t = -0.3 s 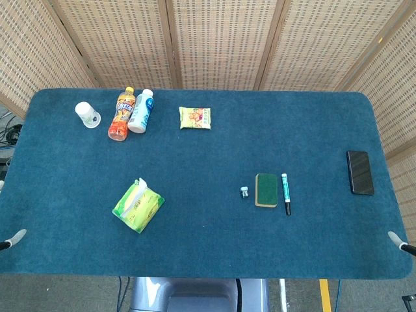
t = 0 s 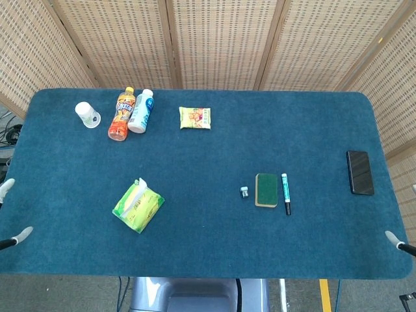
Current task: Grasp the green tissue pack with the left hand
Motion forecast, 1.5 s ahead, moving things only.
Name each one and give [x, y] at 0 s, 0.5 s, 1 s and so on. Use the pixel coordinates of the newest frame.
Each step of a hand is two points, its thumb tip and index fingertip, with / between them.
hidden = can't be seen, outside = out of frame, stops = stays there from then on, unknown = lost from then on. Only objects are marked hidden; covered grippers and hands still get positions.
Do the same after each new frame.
left robot hand: [32, 228]/[14, 180] [113, 208]/[109, 187] [145, 208]/[155, 200] [138, 212]/[143, 208]

